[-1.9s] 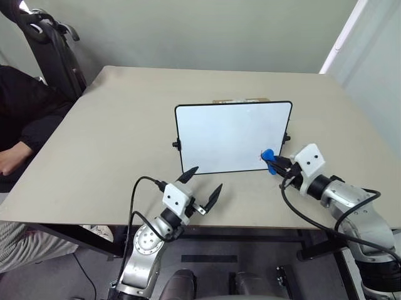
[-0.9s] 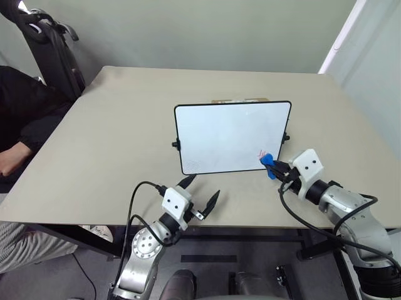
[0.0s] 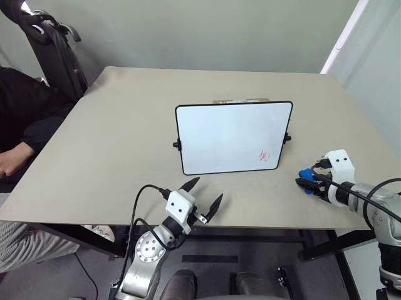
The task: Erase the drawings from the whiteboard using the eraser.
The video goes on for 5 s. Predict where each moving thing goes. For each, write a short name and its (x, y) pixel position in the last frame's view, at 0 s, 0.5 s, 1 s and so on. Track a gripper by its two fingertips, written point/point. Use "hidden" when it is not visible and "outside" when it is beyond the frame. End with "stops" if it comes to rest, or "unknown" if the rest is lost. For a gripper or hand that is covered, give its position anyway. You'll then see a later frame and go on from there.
blue bone-shaped eraser: (308, 181) (308, 181) (308, 182) (308, 182) (308, 181) (285, 168) (268, 158) (264, 161) (263, 157) (257, 161) (257, 163)
right gripper: (295, 180)/(307, 174) (301, 180)/(308, 178) (302, 179)/(308, 176) (300, 182)/(305, 179) (303, 182)/(309, 178) (280, 169)/(287, 165) (264, 160)/(270, 156) (260, 162)/(267, 159) (259, 159)/(266, 156) (253, 162)/(260, 159) (252, 164)/(260, 161)

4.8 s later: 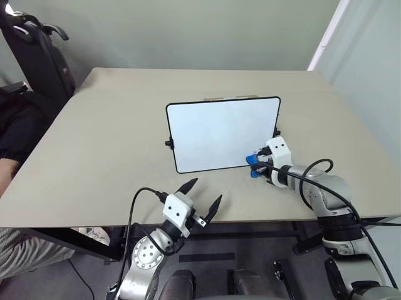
blue bone-shaped eraser: (254, 166) (261, 159) (260, 159) (256, 153) (255, 152) (253, 160) (255, 161) (251, 165) (258, 164) (257, 160) (256, 161)
right gripper: (249, 167)/(257, 163) (257, 160)/(264, 157) (256, 160)/(263, 157) (252, 154)/(259, 151) (251, 153)/(258, 150) (249, 161)/(256, 157) (251, 162)/(258, 159) (247, 166)/(254, 162) (254, 165)/(261, 161) (253, 161)/(260, 158) (251, 162)/(258, 158)

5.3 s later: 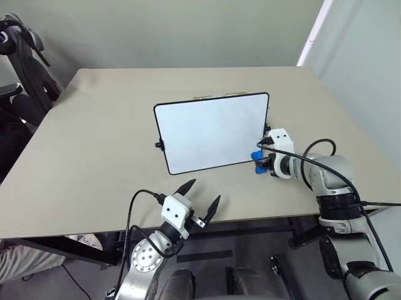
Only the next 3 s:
blue bone-shaped eraser: (259, 162) (254, 161) (281, 161) (294, 176) (298, 179) stops
right gripper: (255, 163)/(262, 159) (249, 162)/(256, 159) (276, 162)/(283, 159) (290, 176)/(296, 173) (292, 178)/(298, 175) (290, 173)/(298, 169) (283, 168)/(294, 162)

